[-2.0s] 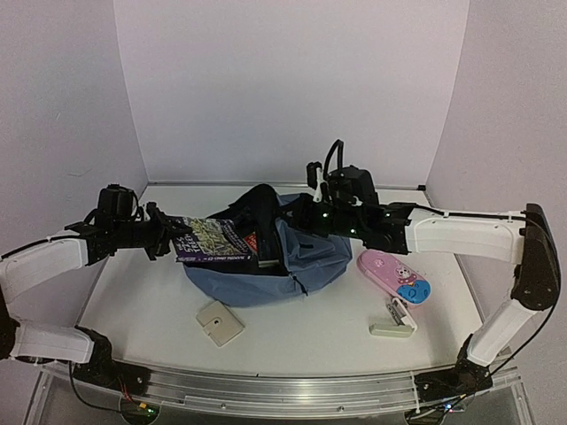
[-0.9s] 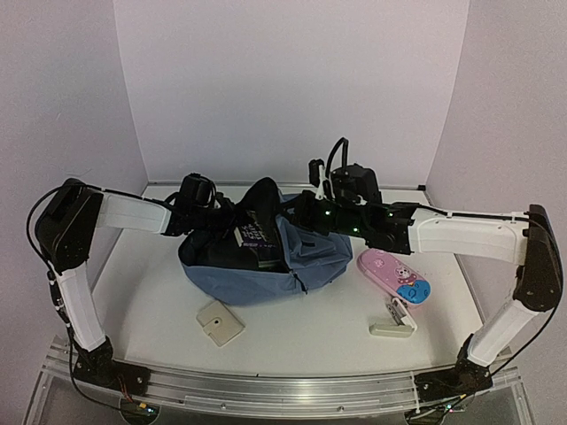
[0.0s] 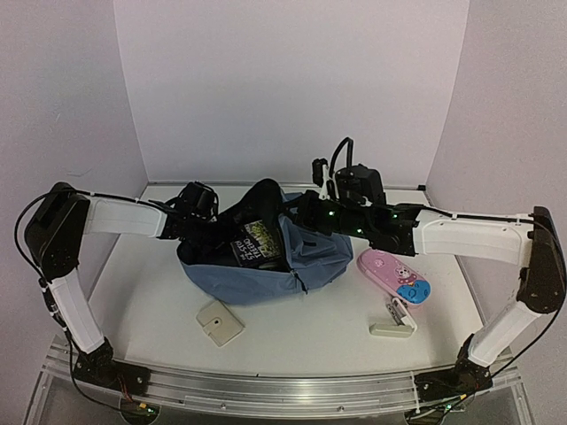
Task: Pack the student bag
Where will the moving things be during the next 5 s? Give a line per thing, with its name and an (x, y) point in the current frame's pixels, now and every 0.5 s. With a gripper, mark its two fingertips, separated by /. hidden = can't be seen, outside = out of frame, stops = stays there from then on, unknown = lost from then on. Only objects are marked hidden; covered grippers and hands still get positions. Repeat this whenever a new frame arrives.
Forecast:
pink pencil case: (393, 276) (393, 276) (393, 276) (393, 276) (393, 276) (393, 276) (392, 275) (383, 273) (369, 271) (365, 268) (369, 254)
robot's left gripper: (232, 248)/(245, 237) (254, 244)/(265, 236) (255, 249)/(270, 241) (248, 241)/(266, 230) (257, 240)/(274, 230) (222, 237)/(244, 225) (170, 245)/(194, 228) (173, 241)/(197, 224) (177, 239)/(201, 222) stops
robot's right gripper: (283, 208)/(283, 208) (284, 209)/(284, 209) (299, 213)/(299, 213) (312, 231)/(320, 238) (323, 217)/(344, 233) (392, 213)/(416, 233) (405, 245)/(428, 264) (381, 263)/(402, 284) (373, 267)/(386, 284) (370, 269)/(378, 281) (375, 266)/(379, 273)

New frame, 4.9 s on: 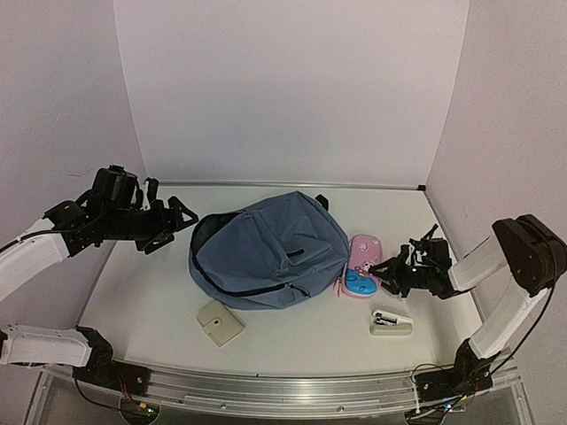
pink pencil case: (362, 266) (387, 222) (342, 232) (266, 273) (253, 273) (244, 270) (207, 239) (161, 209) (146, 211) stops
robot's left gripper: (173, 236)/(197, 219) (178, 235)/(201, 219) (205, 231)/(223, 219) (228, 256)/(244, 247) (234, 263)/(241, 259) (234, 262)/(239, 259) (189, 221)/(196, 215) (127, 204)/(133, 194) (118, 213)/(123, 202) stops
robot's right gripper: (371, 270)/(375, 277) (397, 232)/(401, 238) (362, 233)/(366, 235) (286, 272)/(289, 271) (273, 285)/(276, 284) (273, 285)/(278, 281) (272, 237)/(295, 229) (206, 264)/(236, 250) (185, 270)/(212, 258) (211, 267)/(214, 266) (231, 235)/(231, 235)

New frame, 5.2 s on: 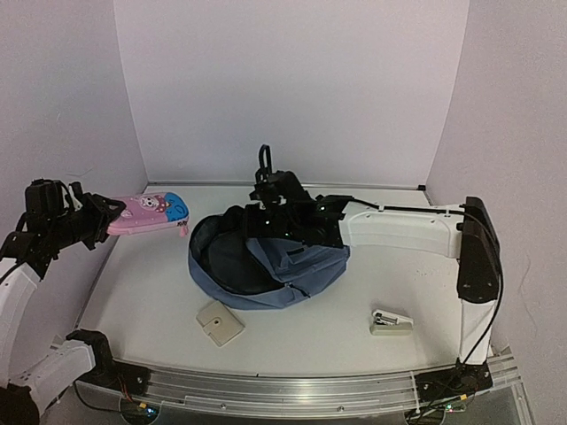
pink pencil case: (146, 213) (185, 238) (216, 237) (244, 230) (263, 233) (254, 243) (265, 240) (272, 240) (277, 240) (283, 243) hidden
robot's left gripper: (119, 216)/(124, 205) (157, 244)/(161, 233) (183, 237)/(187, 226) (218, 227)/(223, 218) (243, 227)/(249, 218) (219, 248)/(239, 231) (231, 245)/(248, 231) (245, 243)/(264, 229) (234, 236)/(252, 225) (255, 240)/(267, 233) (254, 247)/(274, 237)
robot's right gripper: (247, 221)/(247, 221) (249, 200)/(249, 200) (251, 199)/(251, 199) (252, 198)/(252, 198) (260, 195)/(260, 195) (262, 195)/(262, 195) (262, 195)/(262, 195) (264, 194)/(264, 194) (265, 194)/(265, 194) (268, 195)/(268, 195) (271, 194)/(271, 194)

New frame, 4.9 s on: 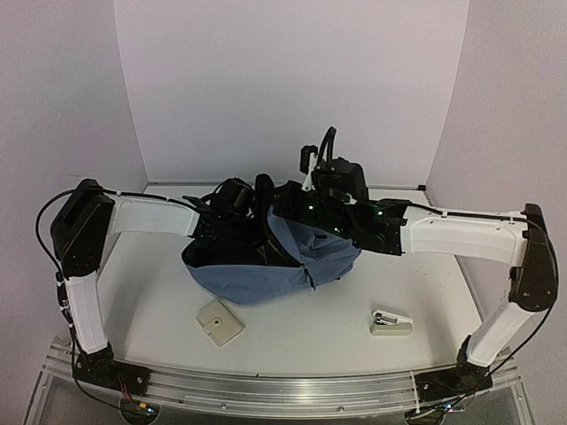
robot's left gripper: (265, 243)/(281, 234) (190, 238)/(216, 222) (156, 240)/(183, 225) (199, 233)/(227, 225) (262, 264)/(292, 257) (284, 297)/(313, 288) (283, 301)/(297, 297) (281, 297)/(282, 297) (268, 286)/(269, 286) (253, 281)/(253, 281) (229, 272)/(230, 272)
robot's right gripper: (271, 194)/(271, 194) (264, 201)/(265, 201) (204, 235)/(232, 233) (304, 185)/(335, 196) (352, 220)/(373, 235) (354, 243)/(354, 243) (350, 255)/(350, 255) (348, 256)/(348, 256) (349, 256)/(349, 256) (349, 257)/(349, 257) (351, 253)/(351, 253)

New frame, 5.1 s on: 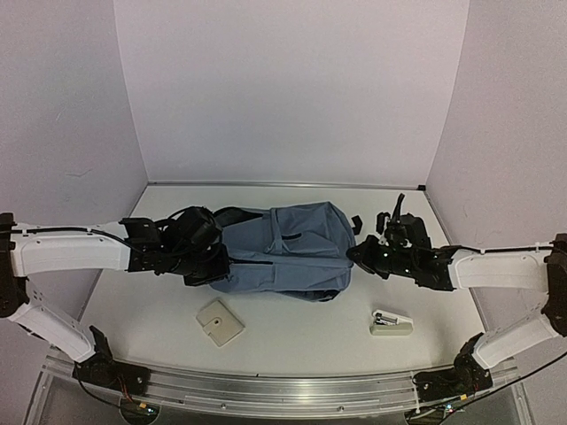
blue backpack: (278, 251) (283, 251) (283, 251) (283, 251) (282, 251) (281, 251) (282, 252) (286, 255) (289, 258) stops
robot's left gripper: (225, 270)/(225, 270) (202, 266)/(202, 266) (205, 267)/(206, 267) (204, 265)/(204, 265) (203, 265)/(203, 265) (200, 265)/(200, 265) (200, 261)/(200, 260) (202, 256)/(203, 256) (209, 261)/(209, 261) (226, 276)/(226, 276) (228, 282)/(228, 282)
robot's right gripper: (351, 252)/(351, 252) (360, 248)/(362, 250) (343, 189)/(368, 191) (224, 271)/(244, 254) (212, 268)/(225, 254) (217, 263)/(217, 262) (222, 264)/(223, 264) (234, 273)/(234, 273) (242, 281)/(243, 281) (235, 289)/(262, 268) (254, 279)/(294, 270)

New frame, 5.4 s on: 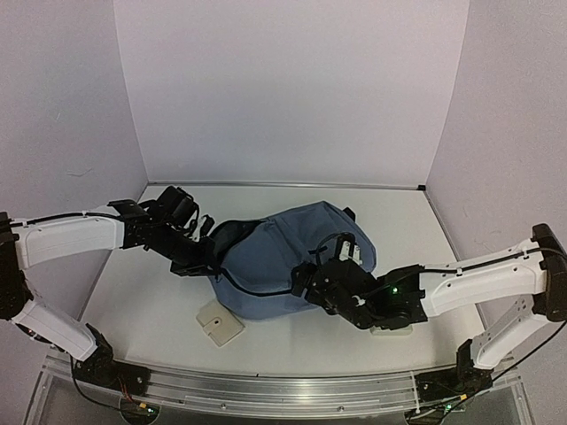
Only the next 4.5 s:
blue backpack: (291, 259) (290, 254) (289, 245) (288, 236) (292, 236) (297, 235) (299, 235) (300, 236) (302, 241) (303, 245)
robot's left gripper: (219, 272)/(219, 272) (223, 275)/(223, 275) (249, 281)/(250, 281) (276, 263)/(277, 263) (292, 269)/(292, 269) (296, 273)/(297, 272) (278, 269)/(278, 269) (271, 262)/(271, 262) (273, 265)/(273, 265) (271, 293)/(271, 293)
robot's right gripper: (294, 272)/(329, 284) (322, 266)/(337, 275) (324, 226)/(338, 232) (332, 195)/(351, 208) (327, 245)/(342, 266) (313, 259)/(323, 274) (321, 267)/(321, 267) (325, 258)/(326, 258) (333, 259)/(333, 259) (332, 248)/(350, 253)

